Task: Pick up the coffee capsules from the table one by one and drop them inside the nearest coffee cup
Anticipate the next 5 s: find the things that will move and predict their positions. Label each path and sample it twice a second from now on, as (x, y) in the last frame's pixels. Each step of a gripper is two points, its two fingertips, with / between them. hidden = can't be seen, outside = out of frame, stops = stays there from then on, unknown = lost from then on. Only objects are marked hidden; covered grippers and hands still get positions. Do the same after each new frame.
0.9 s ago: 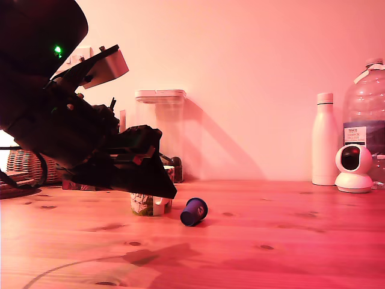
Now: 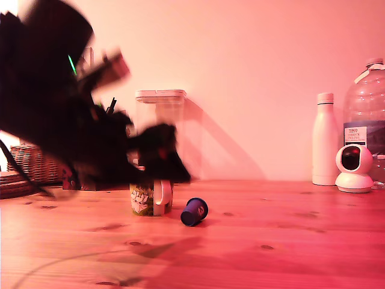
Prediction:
blue coffee capsule: (194, 212) (194, 212) (194, 212) (194, 212) (194, 212) (194, 212) (195, 212) (197, 212) (201, 213) (223, 181) (208, 131)
gripper: (155, 178)/(189, 174) (163, 189)/(198, 185) (157, 187)/(192, 182) (168, 196)/(203, 192) (177, 204)/(212, 202) (181, 212)/(215, 211) (182, 214)/(215, 212) (192, 214)/(205, 213) (193, 214)/(206, 214) (220, 197)/(234, 197) (202, 125)/(215, 122)

